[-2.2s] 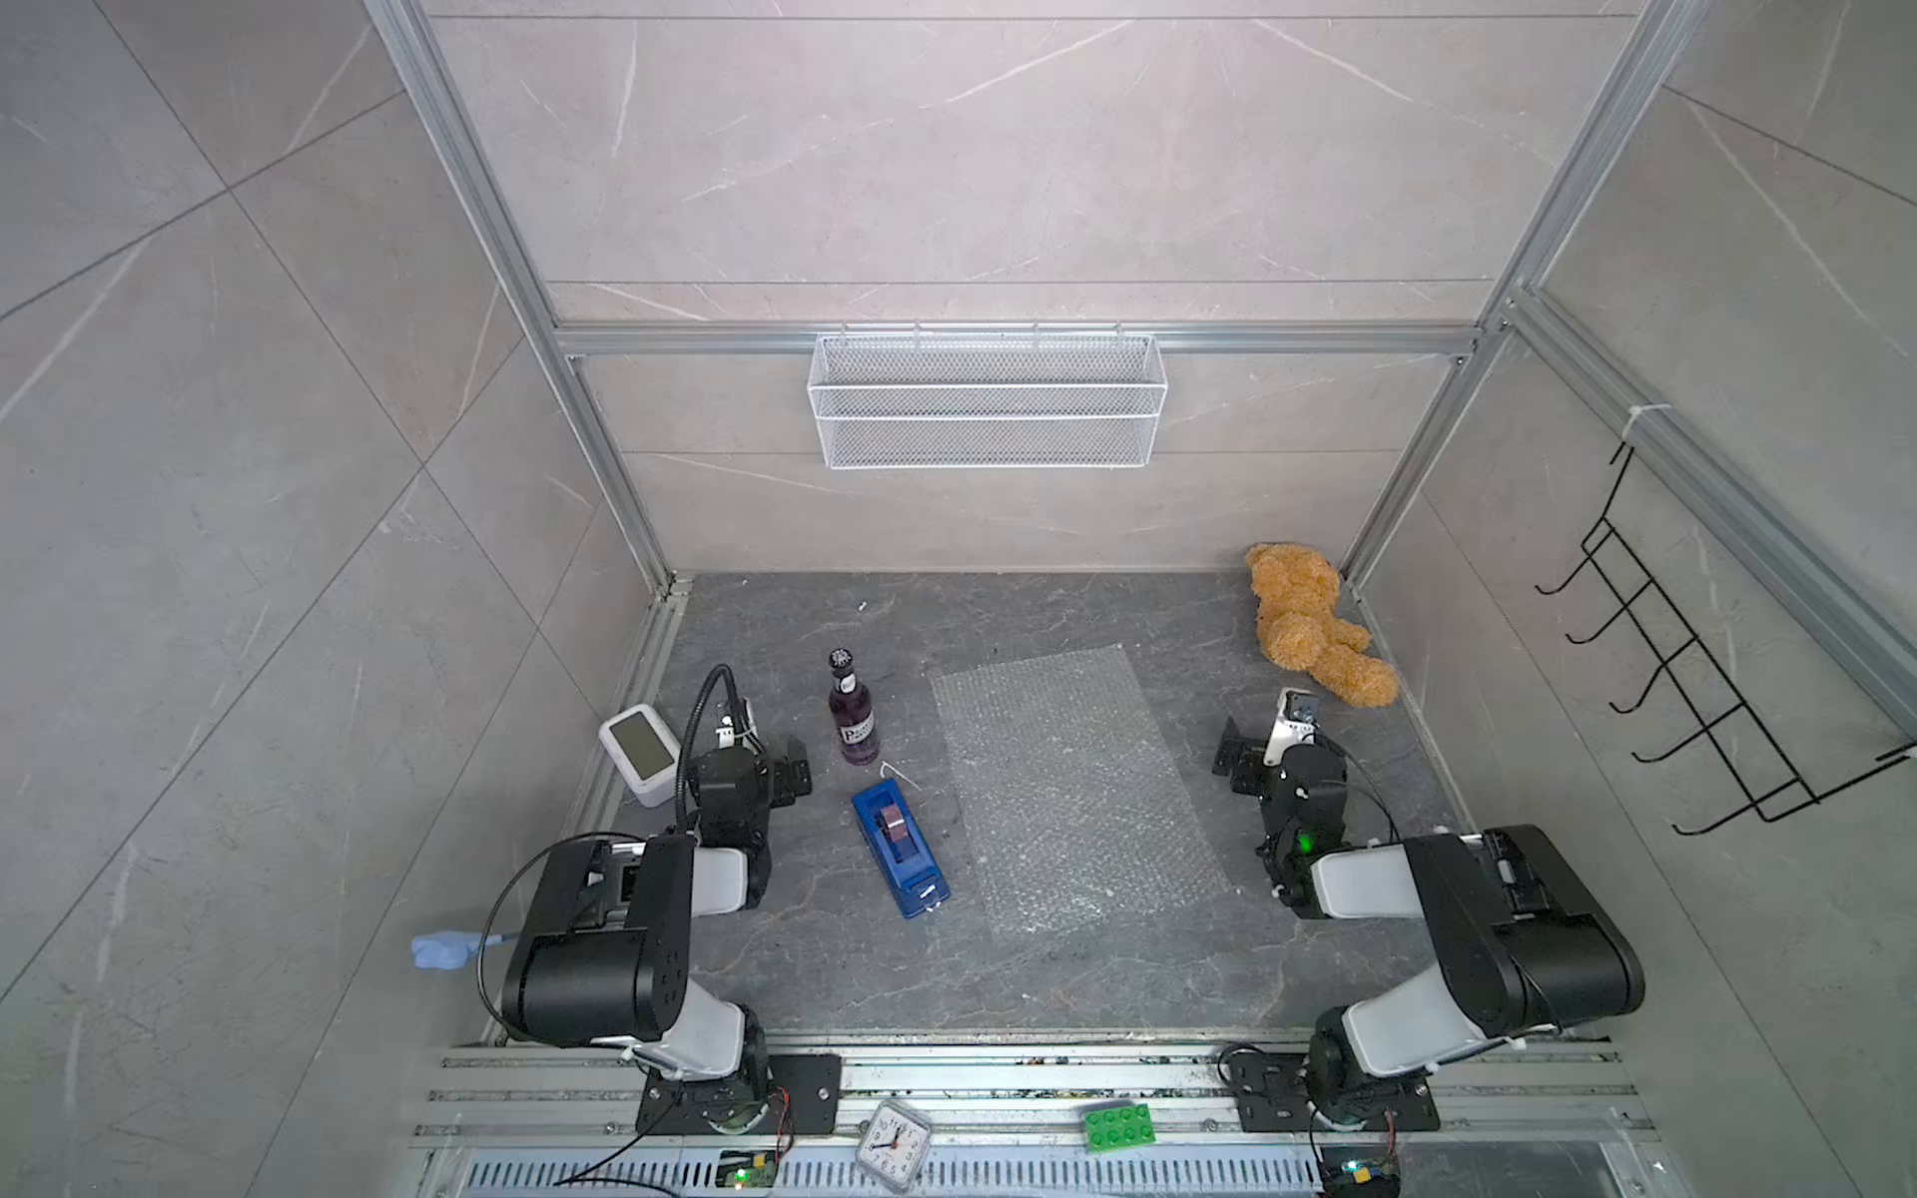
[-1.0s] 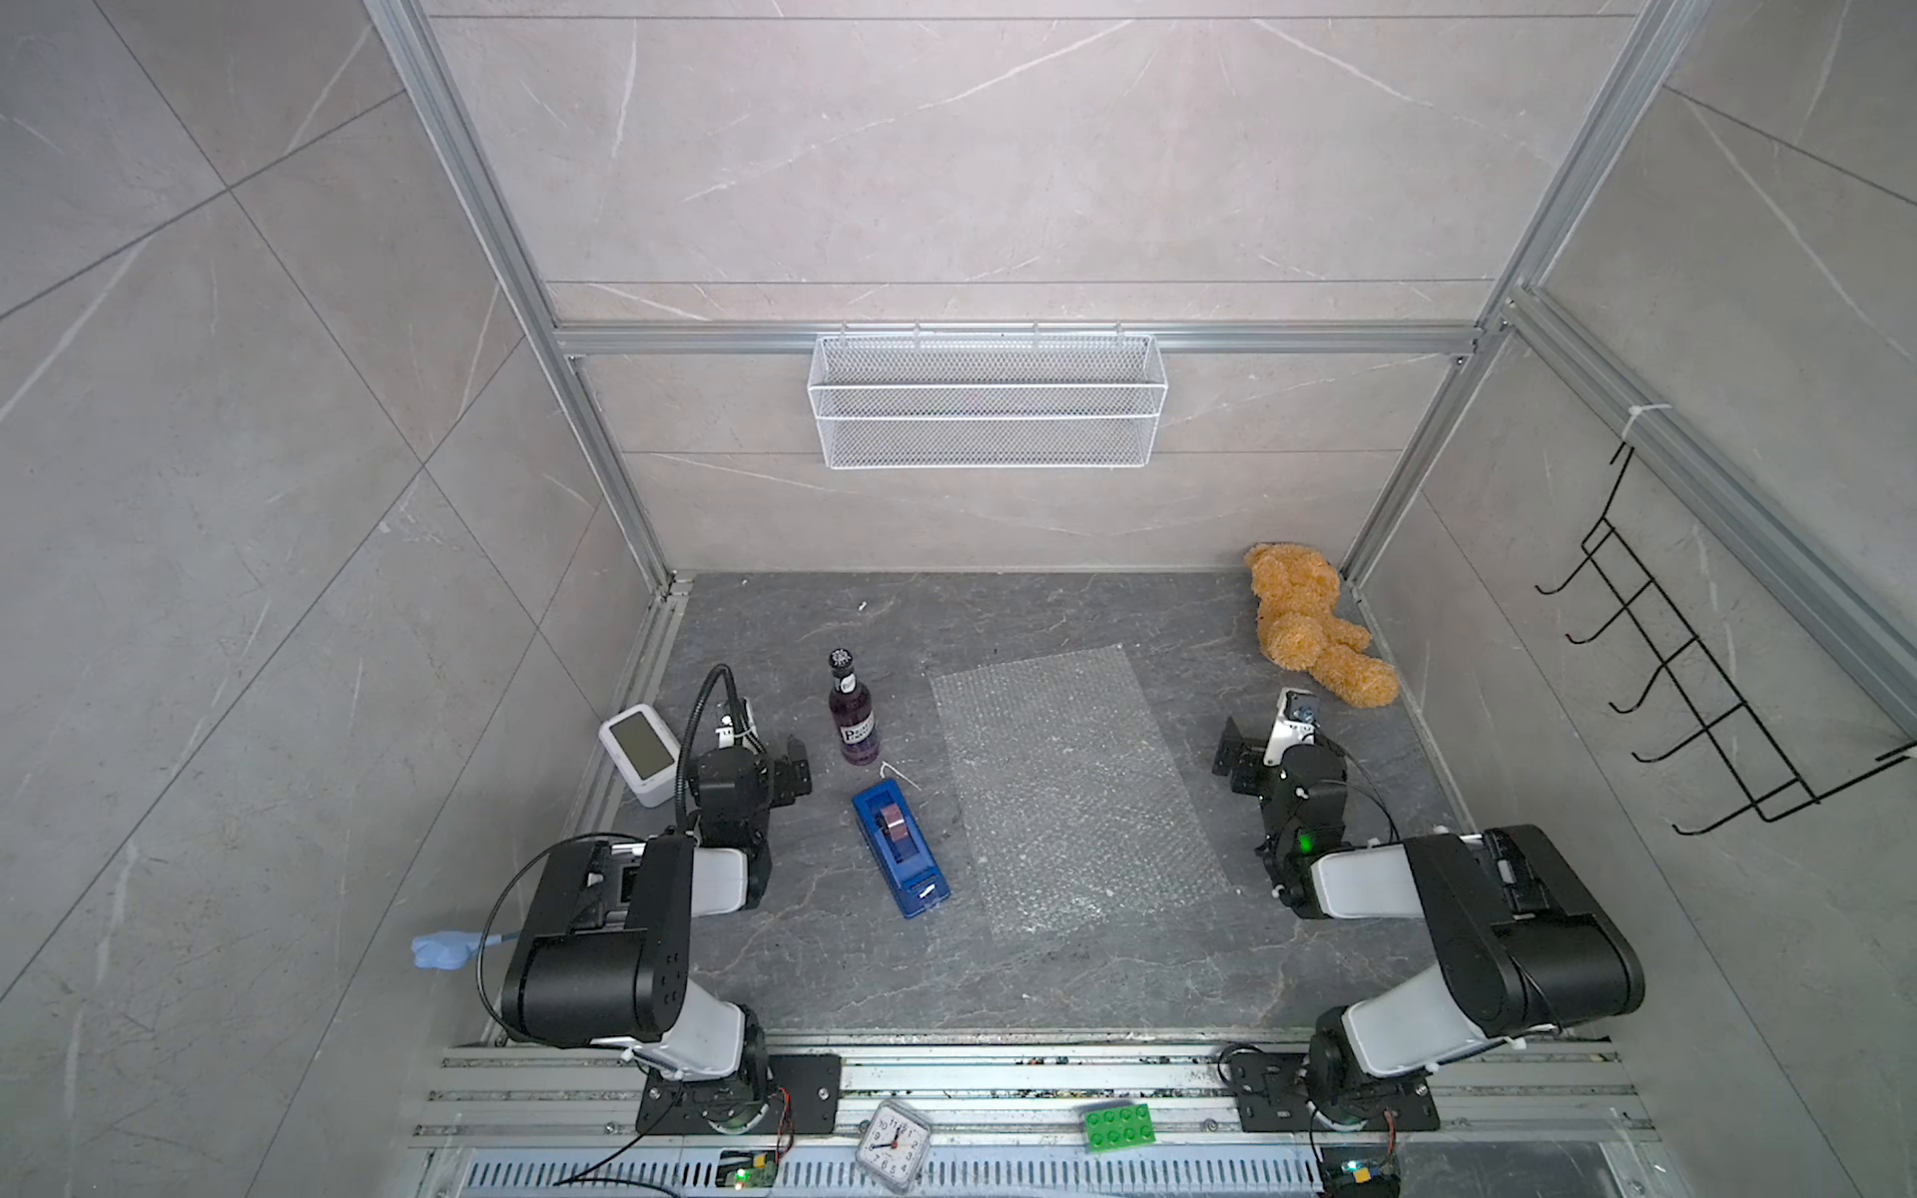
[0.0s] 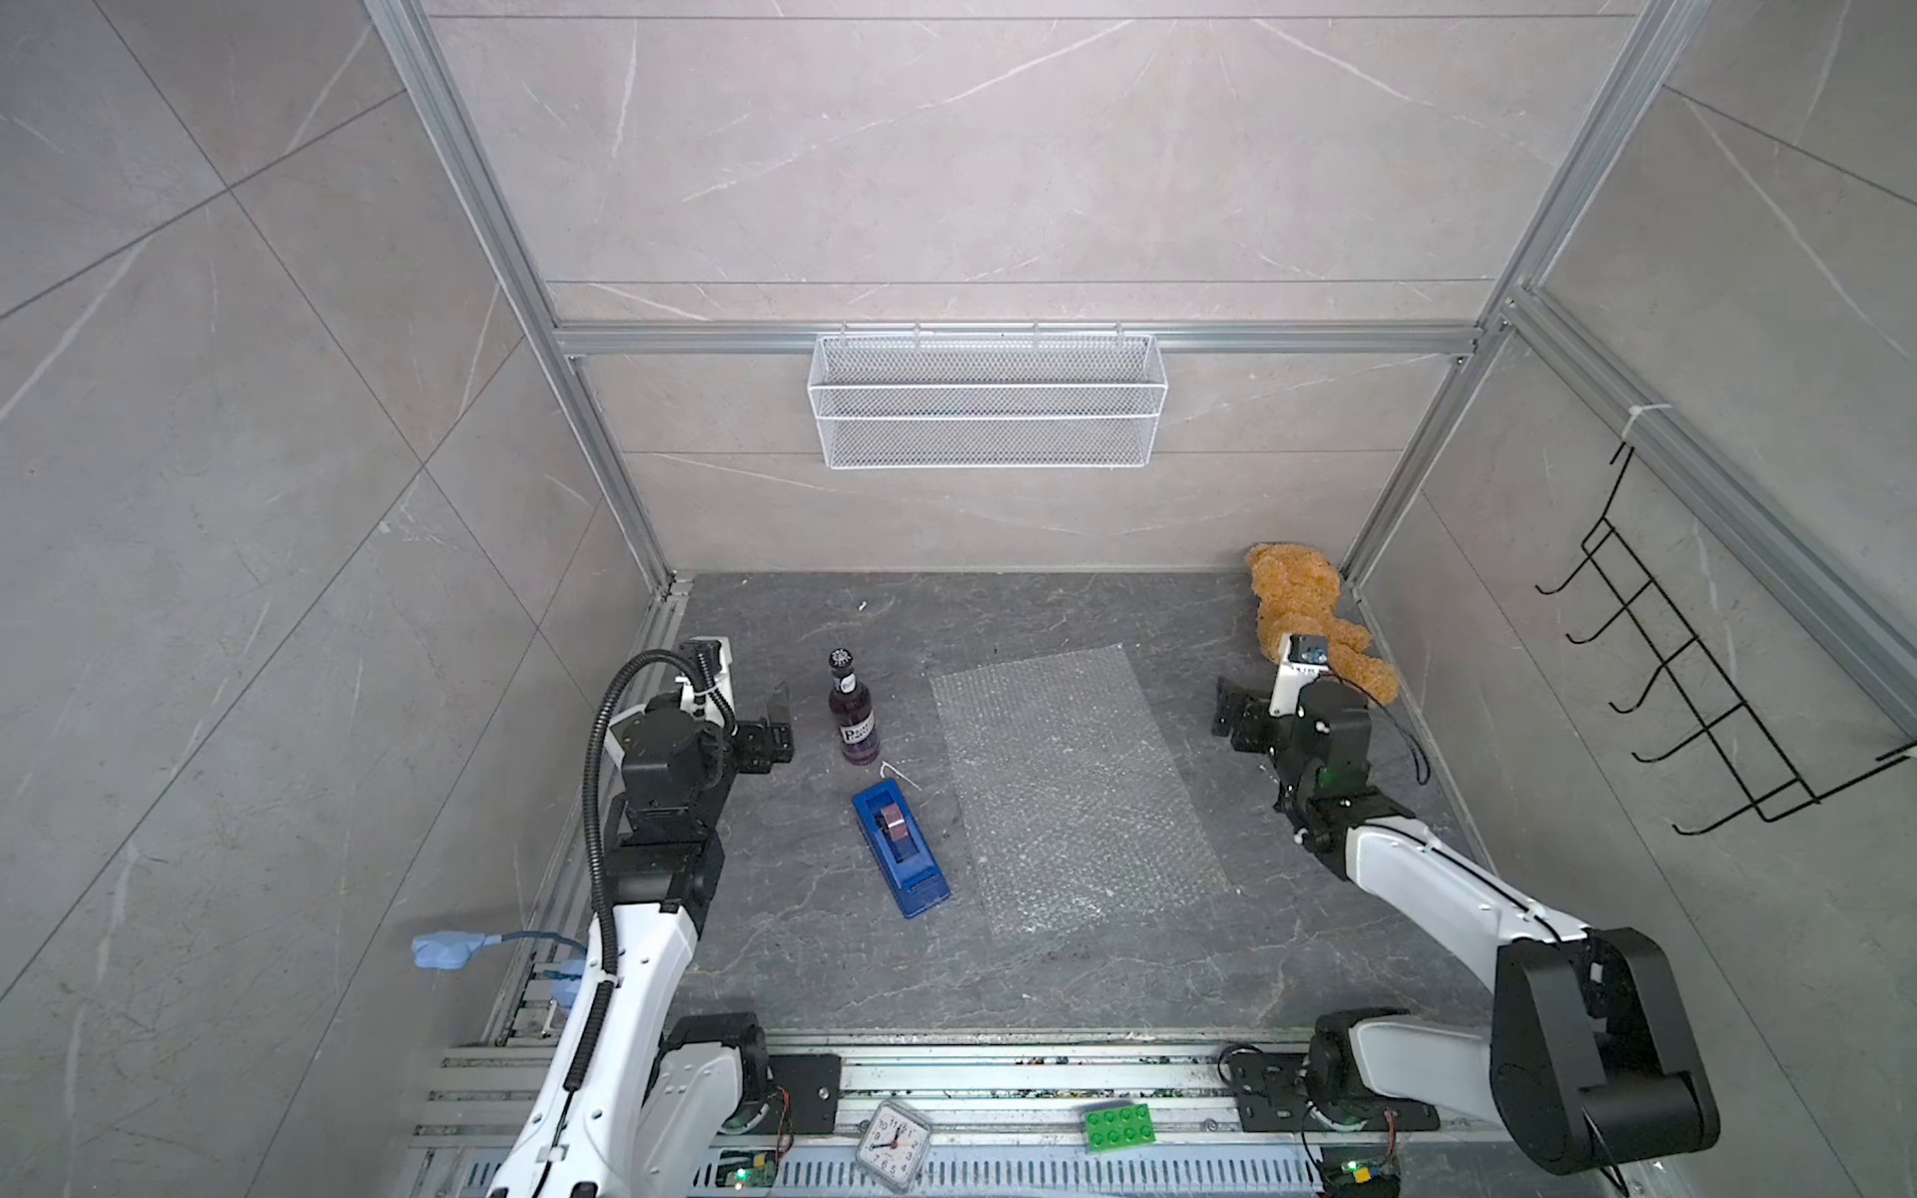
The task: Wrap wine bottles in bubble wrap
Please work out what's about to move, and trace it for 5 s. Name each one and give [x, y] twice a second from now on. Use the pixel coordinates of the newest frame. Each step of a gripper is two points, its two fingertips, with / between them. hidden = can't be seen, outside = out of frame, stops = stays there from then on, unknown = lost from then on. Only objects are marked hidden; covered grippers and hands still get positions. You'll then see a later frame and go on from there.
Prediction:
purple wine bottle: [854, 713] [854, 713] [855, 710] [861, 708] [871, 710] [876, 709] [888, 708] [937, 722] [1019, 767] [1069, 805] [1067, 814]
robot's left gripper: [700, 685]/[782, 687] [783, 697]/[842, 714] [810, 667]/[852, 679] [839, 655]/[856, 662] [854, 656]/[871, 663] [854, 656]/[871, 661] [862, 658]/[877, 663] [892, 640]/[914, 654] [910, 680]/[932, 690] [900, 683]/[918, 674] [963, 717]/[986, 714]
robot's right gripper: [1220, 682]/[1290, 689] [1102, 717]/[1147, 706] [1015, 733]/[1055, 711] [930, 741]/[967, 705] [871, 722]/[907, 673] [841, 729]/[870, 681] [857, 711]/[877, 679] [902, 716]/[923, 680] [994, 770]/[1010, 728] [1055, 824]/[1062, 780] [1069, 851]/[1072, 806]

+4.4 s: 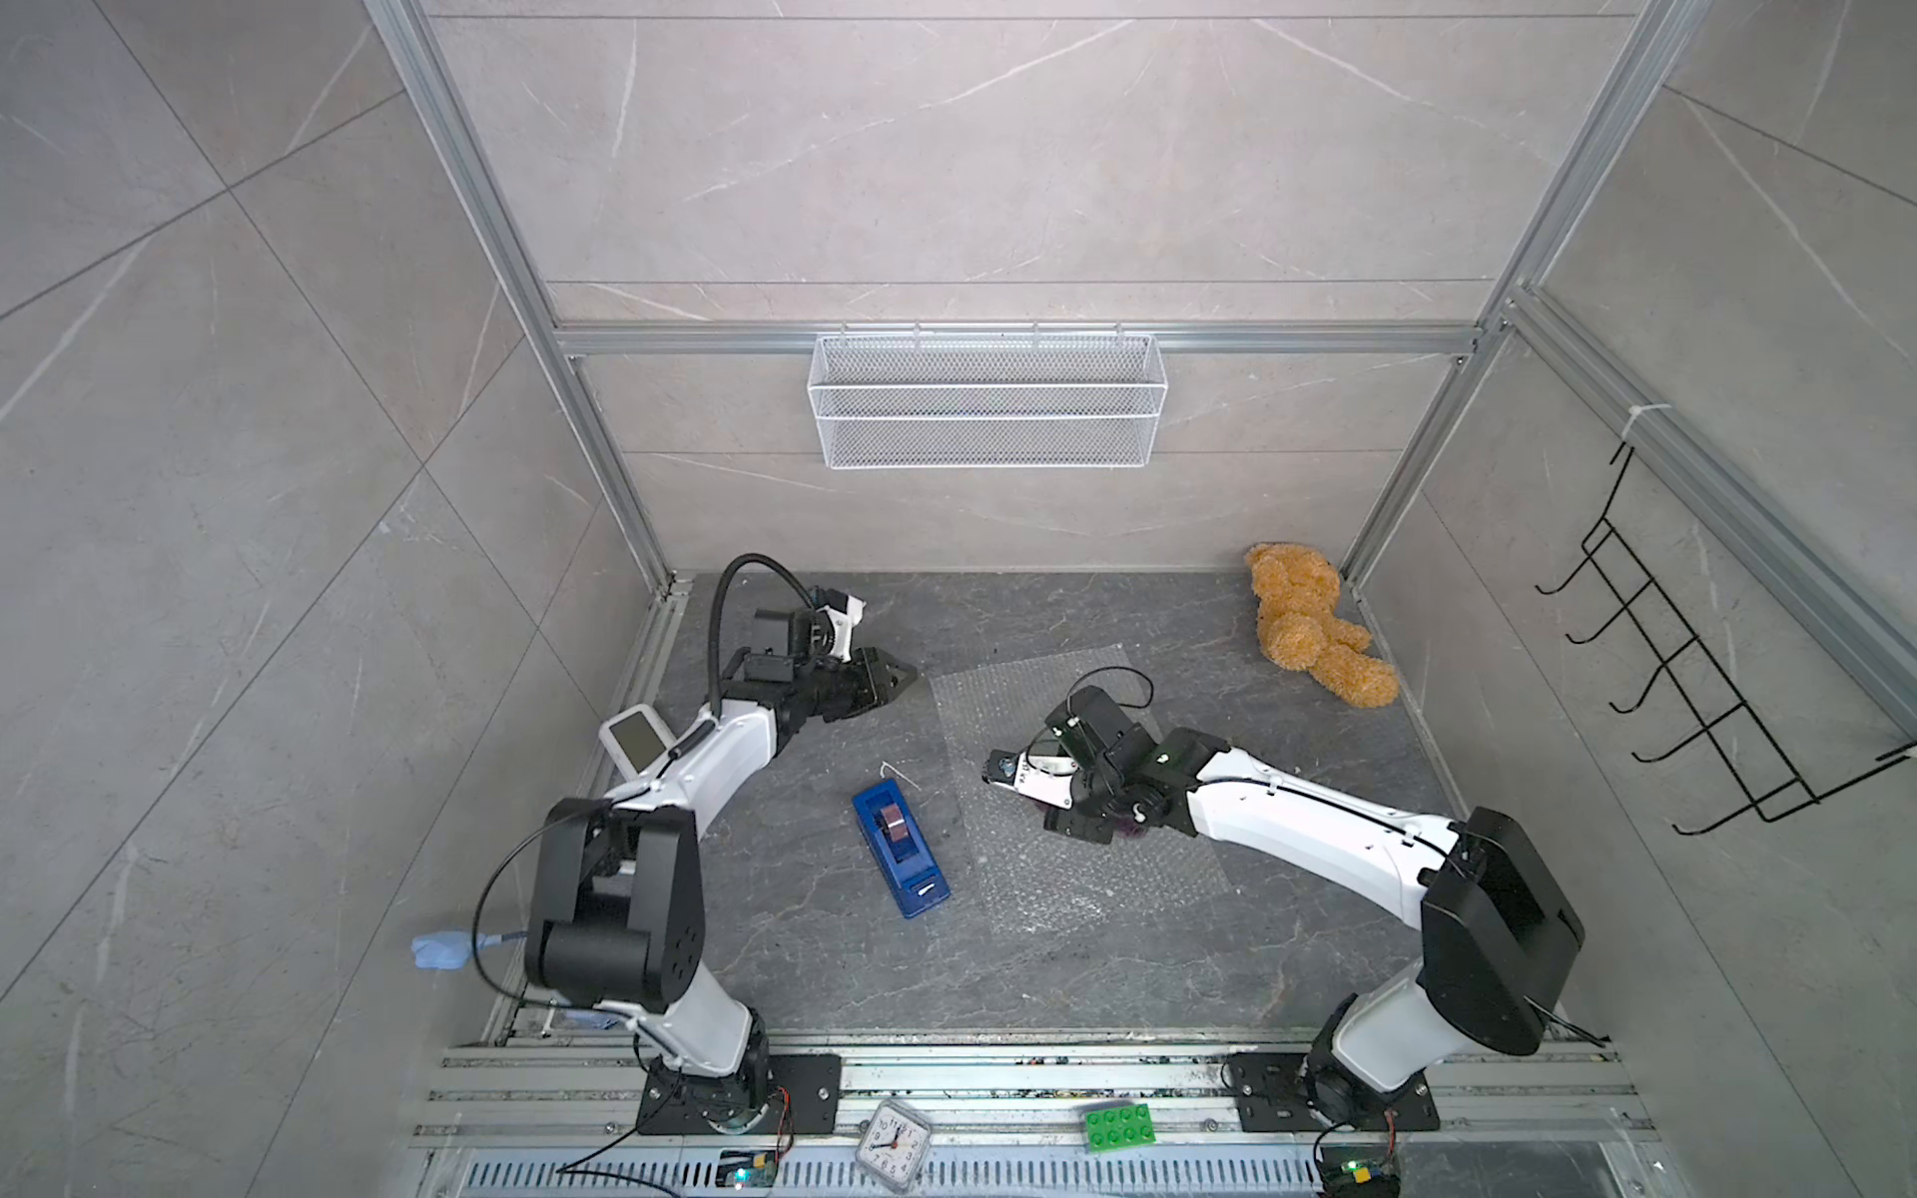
purple wine bottle: [1069, 803] [1067, 812] [1065, 822] [1065, 830] [1075, 830] [1072, 845] stops
robot's left gripper: [900, 681]/[917, 673] [958, 707]/[981, 703] [969, 690]/[991, 689] [976, 689]/[1002, 691] [951, 687]/[978, 688] [947, 704]/[974, 704] [941, 703]/[971, 705] [933, 719]/[961, 737] [1010, 845]/[1018, 874] [1035, 868]/[1039, 892] [1057, 858]/[1060, 891]
robot's right gripper: [1049, 817]/[1057, 774] [1066, 849]/[1070, 804] [1070, 869]/[1070, 823] [1037, 846]/[1034, 802] [1055, 854]/[1052, 811] [1055, 869]/[1054, 825] [1053, 891]/[1051, 816] [1047, 847]/[1072, 784] [1043, 831]/[1081, 804] [1038, 824]/[1076, 802] [1042, 806]/[1077, 787]

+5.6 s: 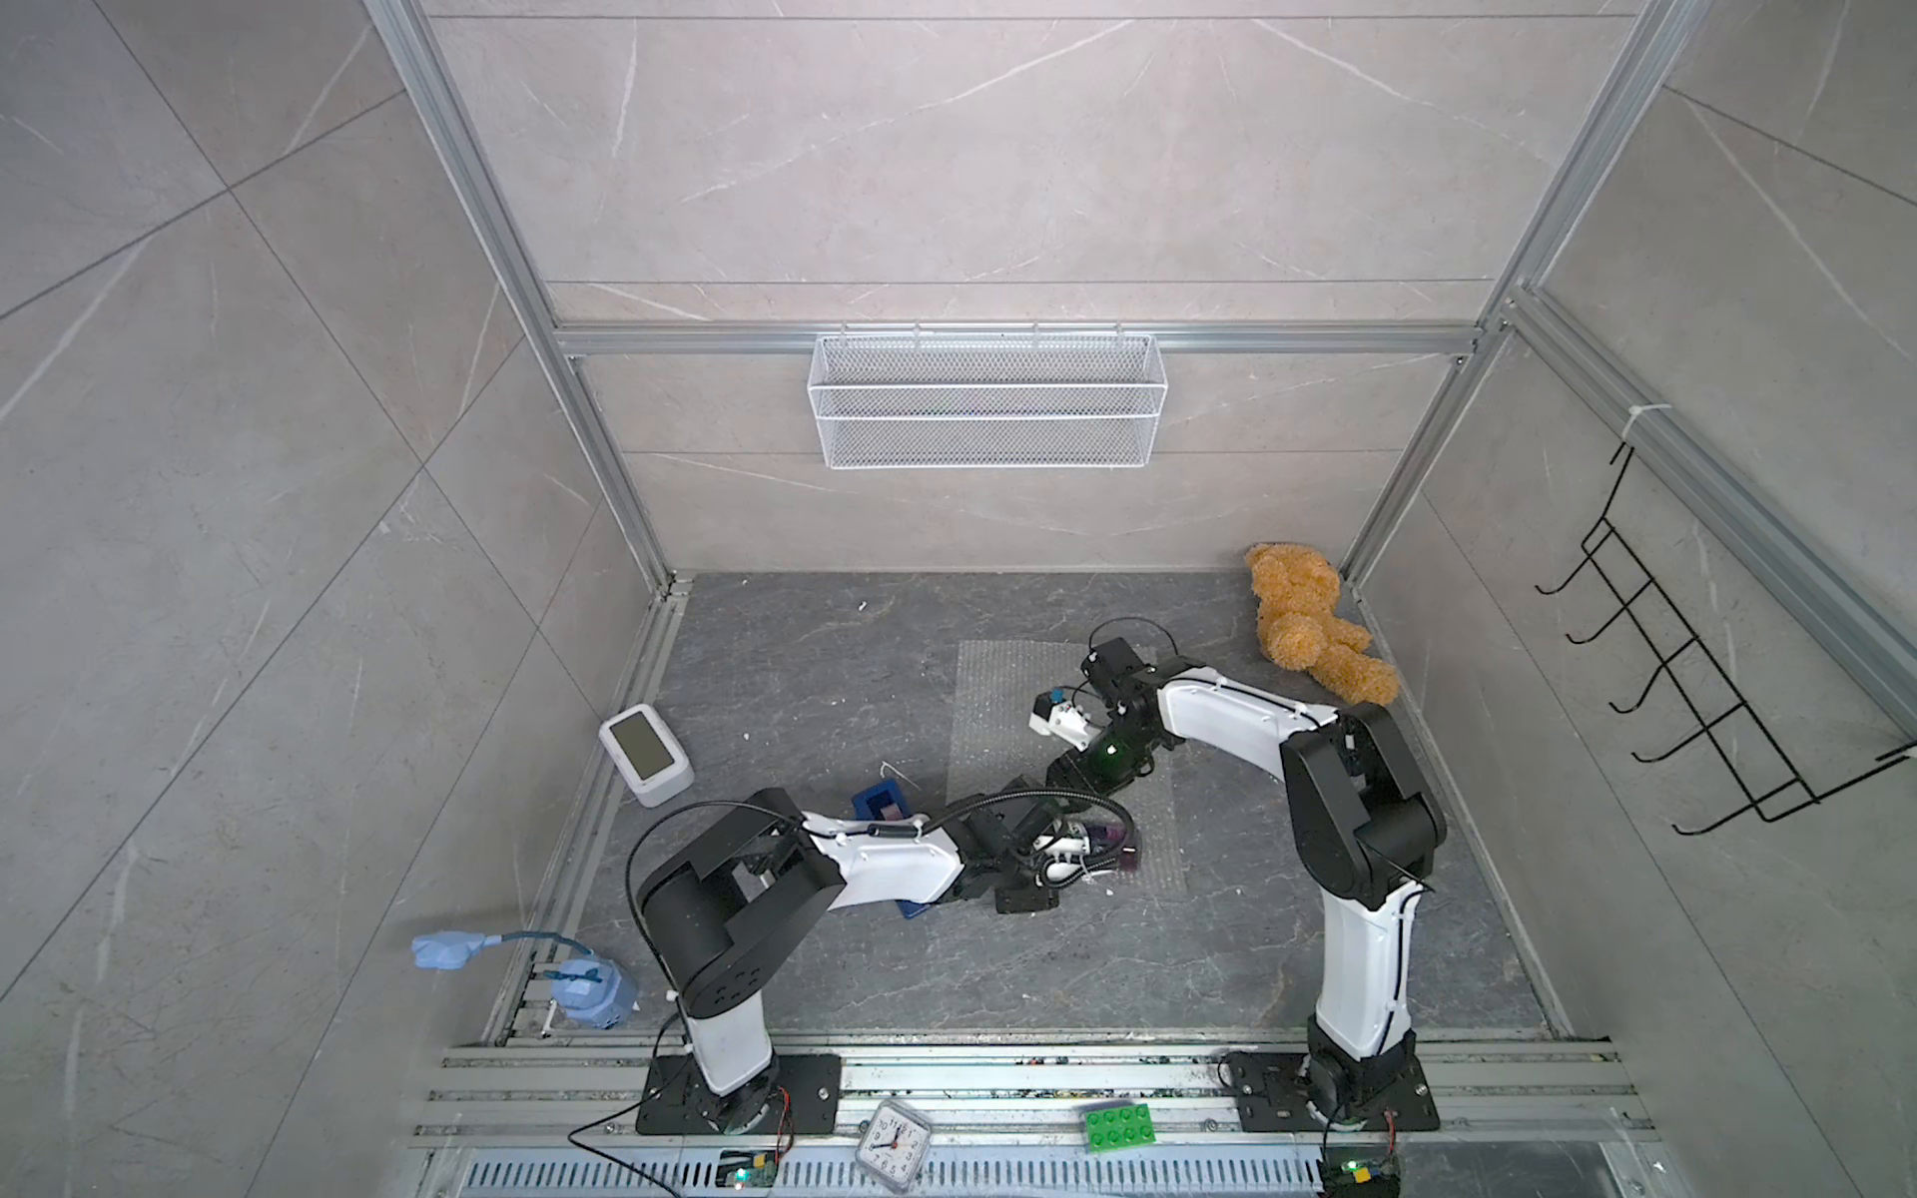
robot's left gripper: [1055, 869]/[1055, 871] [1037, 878]/[1037, 881] [1046, 829]/[1046, 832] [1046, 805]/[1047, 813] [1044, 801]/[1045, 810] [1043, 801]/[1045, 811] [1044, 791]/[1047, 808] [1019, 782]/[1023, 809] [1037, 811]/[1034, 841] [1055, 823]/[1052, 843] [1053, 797]/[1047, 831]
robot's right gripper: [1045, 813]/[1072, 798] [1043, 830]/[1068, 817] [1039, 798]/[1057, 790] [1049, 783]/[1074, 775] [1115, 799]/[1146, 796] [1100, 805]/[1135, 800] [1096, 818]/[1123, 811] [1098, 810]/[1112, 806] stops

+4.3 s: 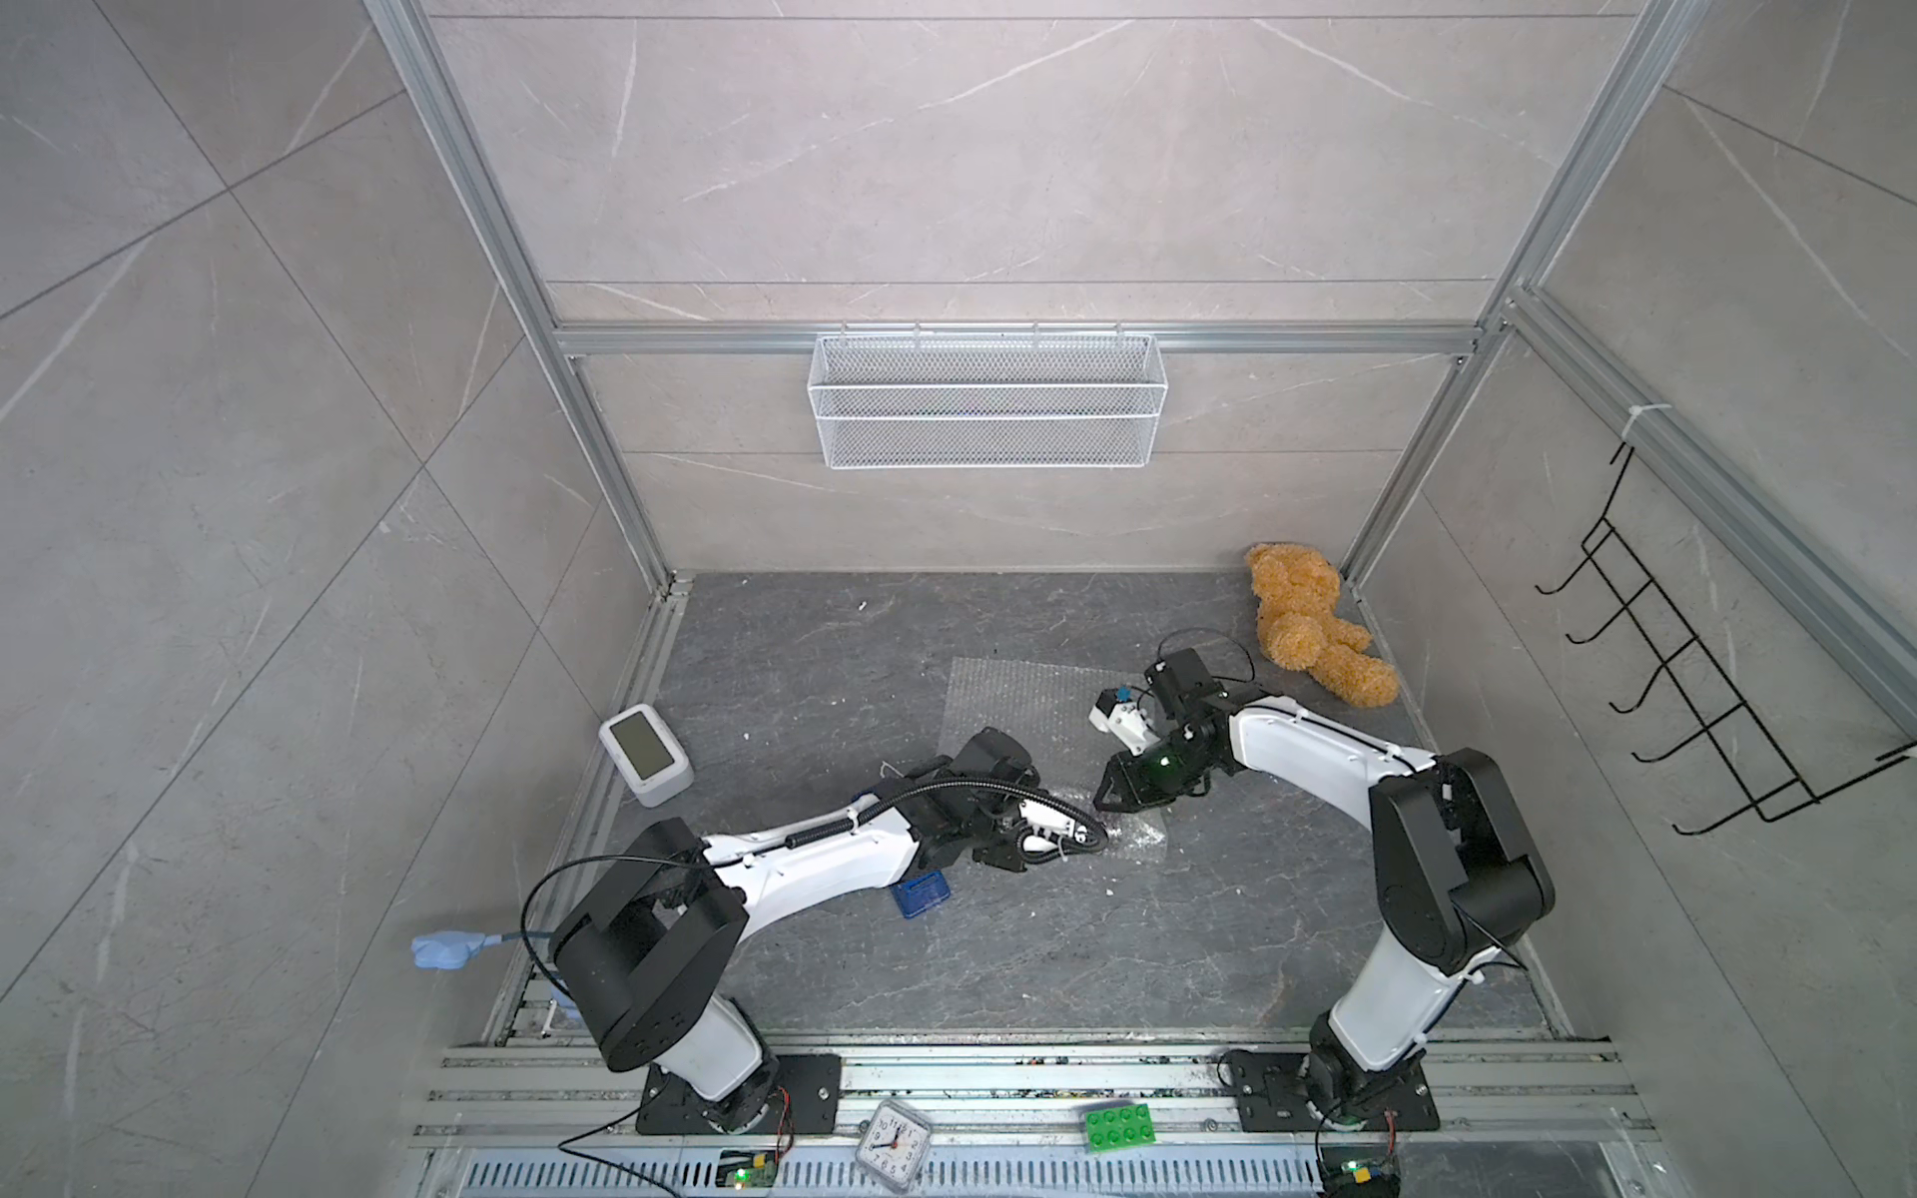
robot's left gripper: [1053, 807]/[1049, 832] [1059, 812]/[1054, 841] [1050, 787]/[1041, 840] [1048, 792]/[1039, 835] [1044, 793]/[1039, 833] [1037, 797]/[1035, 833] [1032, 798]/[1032, 831] [1028, 793]/[1029, 827] [1015, 781]/[1019, 816] [971, 743]/[980, 780] [967, 796]/[967, 844]
robot's right gripper: [1096, 807]/[1109, 803] [1094, 803]/[1109, 799] [1095, 803]/[1111, 797] [1094, 796]/[1128, 780] [1117, 800]/[1155, 762] [1073, 861]/[1087, 797] [1061, 850]/[1063, 787] [1061, 843]/[1057, 791] [1061, 846]/[1062, 803] [1057, 862]/[1065, 819] [1055, 858]/[1063, 825]

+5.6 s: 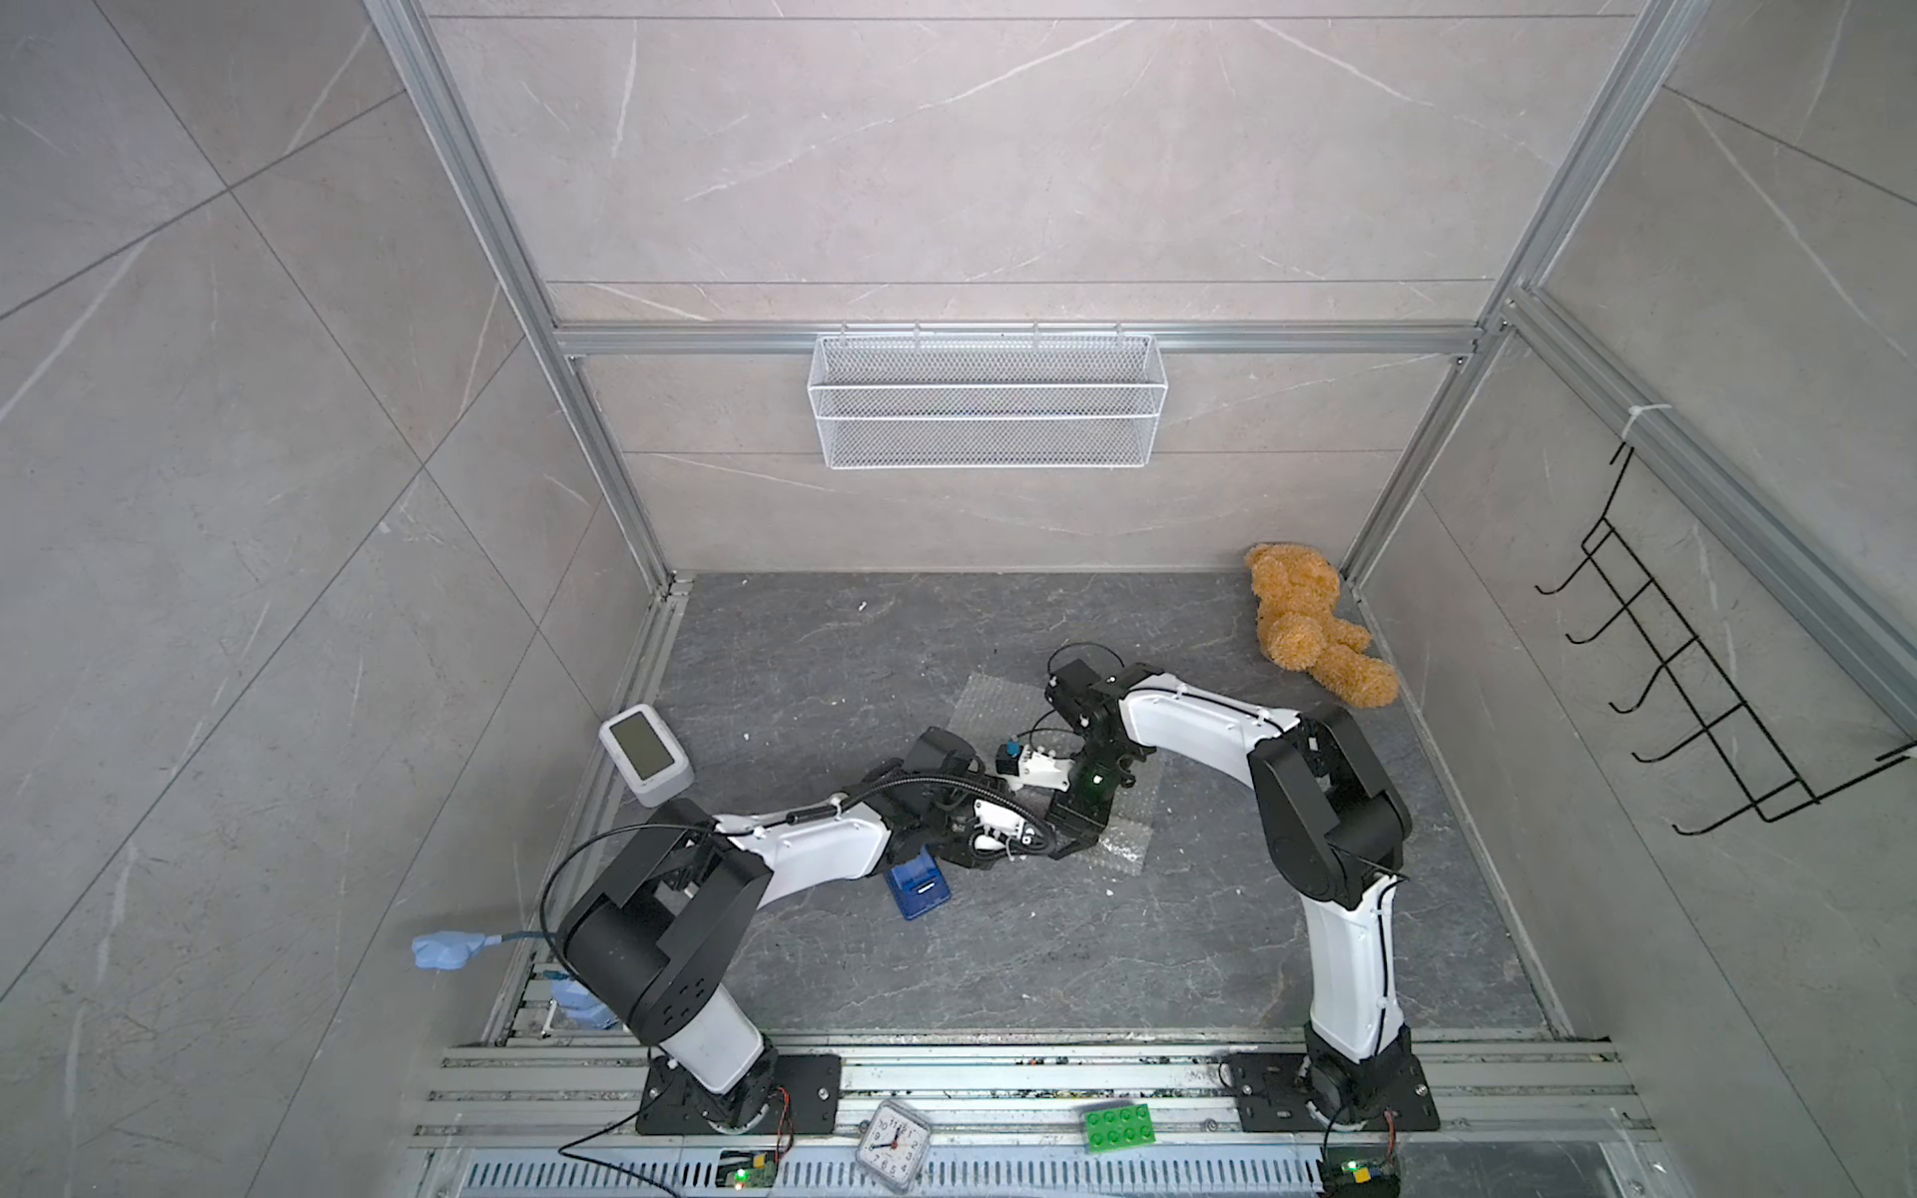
robot's left gripper: [1012, 794]/[1003, 843] [1034, 788]/[1022, 837] [1040, 791]/[1027, 831] [1040, 793]/[1028, 833] [1035, 790]/[1028, 829] [1028, 793]/[1026, 828] [1022, 793]/[1022, 824] [1016, 797]/[1017, 825] [1012, 796]/[1014, 825] [1009, 790]/[1014, 822] [964, 745]/[974, 787]
robot's right gripper: [1054, 859]/[1063, 829] [1055, 853]/[1066, 828] [1058, 855]/[1076, 817] [1084, 832]/[1115, 785] [1144, 749]/[1204, 723] [1108, 810]/[1151, 760] [1073, 870]/[1087, 795] [1053, 845]/[1058, 777] [1044, 831]/[1045, 790] [1047, 843]/[1054, 803] [1048, 841]/[1058, 808]

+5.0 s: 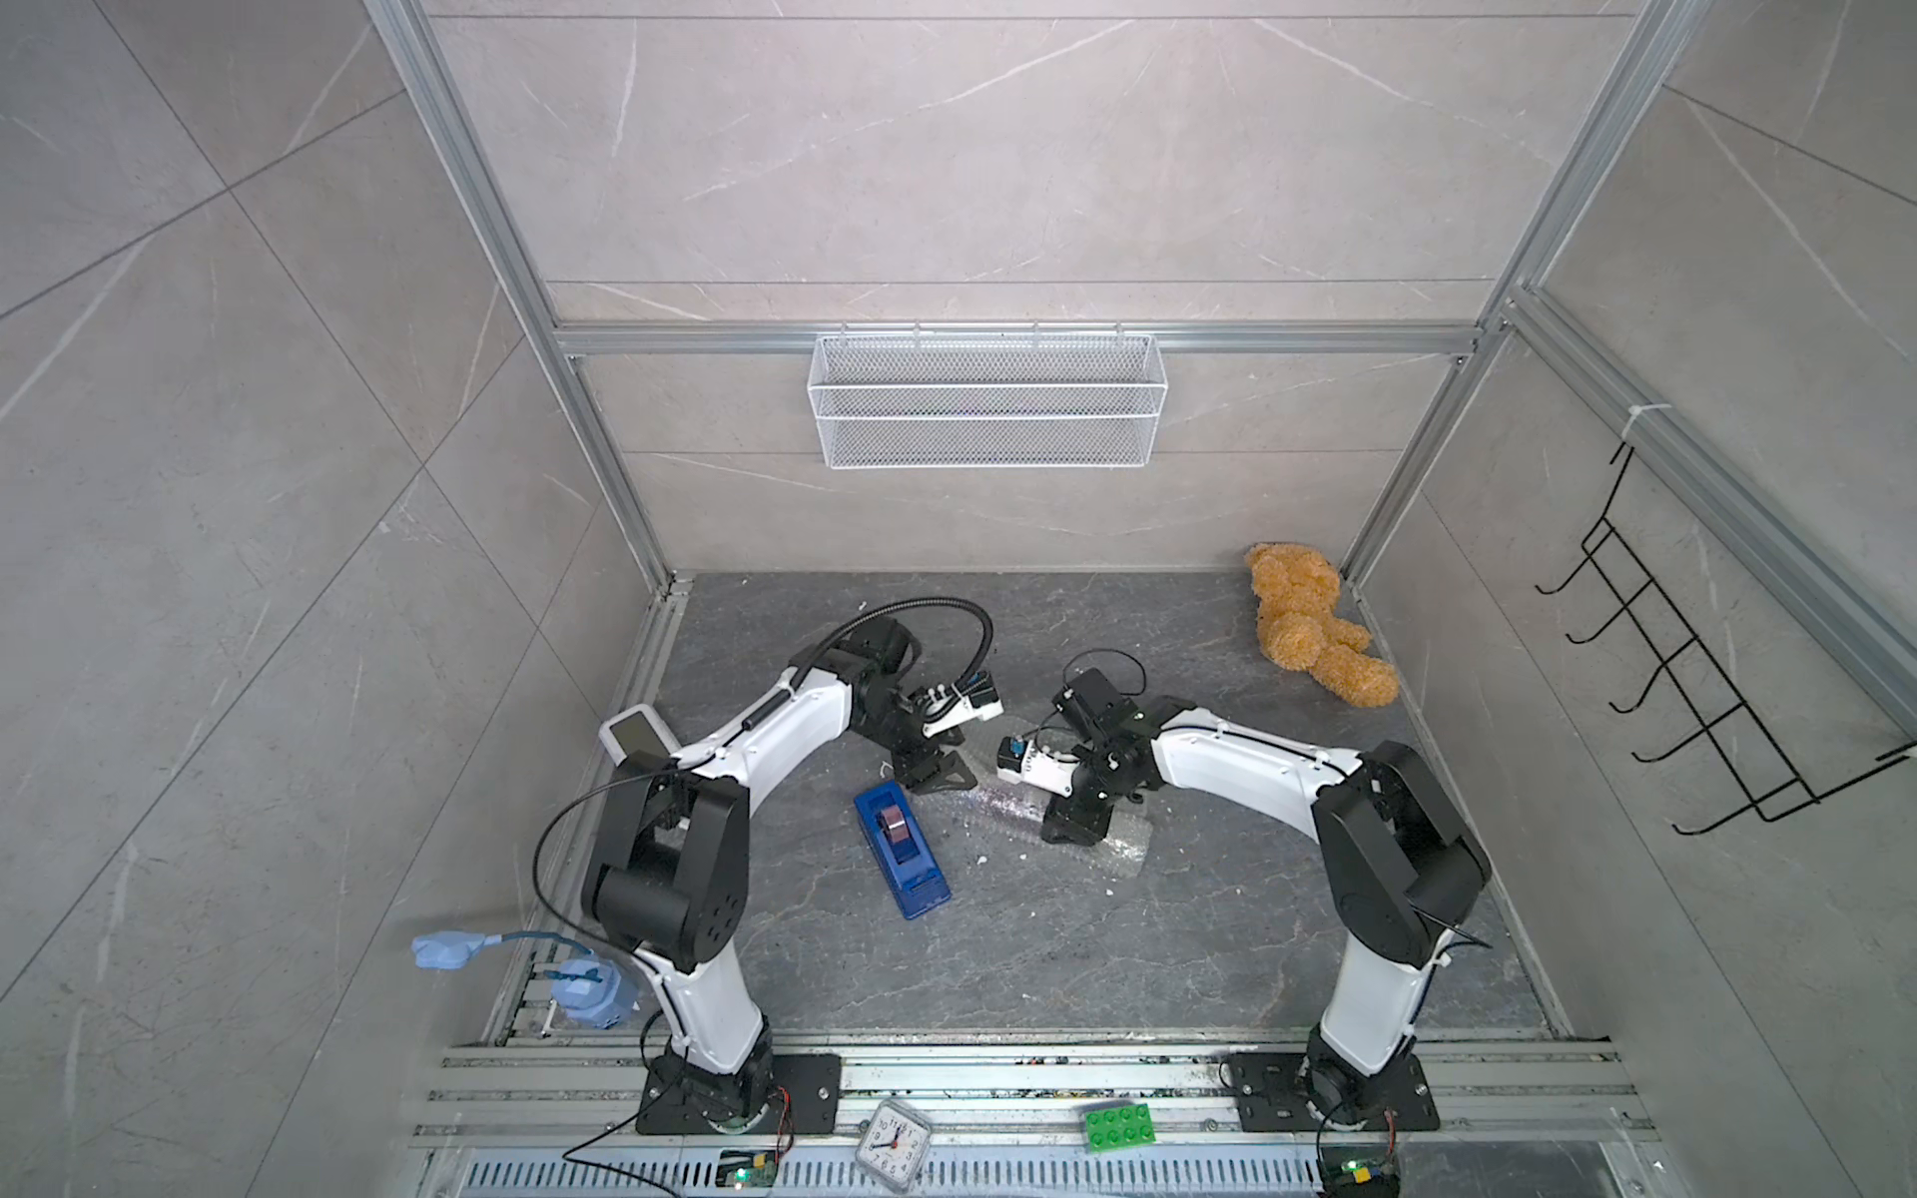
robot's left gripper: [964, 745]/[974, 787] [991, 800]/[986, 853] [1030, 788]/[1016, 839] [1038, 795]/[1024, 837] [1035, 797]/[1025, 837] [1037, 803]/[1033, 837] [1034, 820]/[1034, 847] [1032, 823]/[1034, 848] [1027, 822]/[1029, 850] [1003, 759]/[1013, 815] [962, 737]/[979, 805]
robot's right gripper: [1048, 841]/[1058, 808] [1048, 837]/[1058, 816] [1051, 848]/[1061, 830] [1069, 852]/[1086, 826] [1112, 838]/[1145, 804] [1110, 841]/[1150, 791] [1083, 869]/[1100, 807] [1073, 863]/[1079, 801] [1071, 866]/[1077, 818] [1061, 872]/[1075, 827] [1068, 851]/[1093, 822]

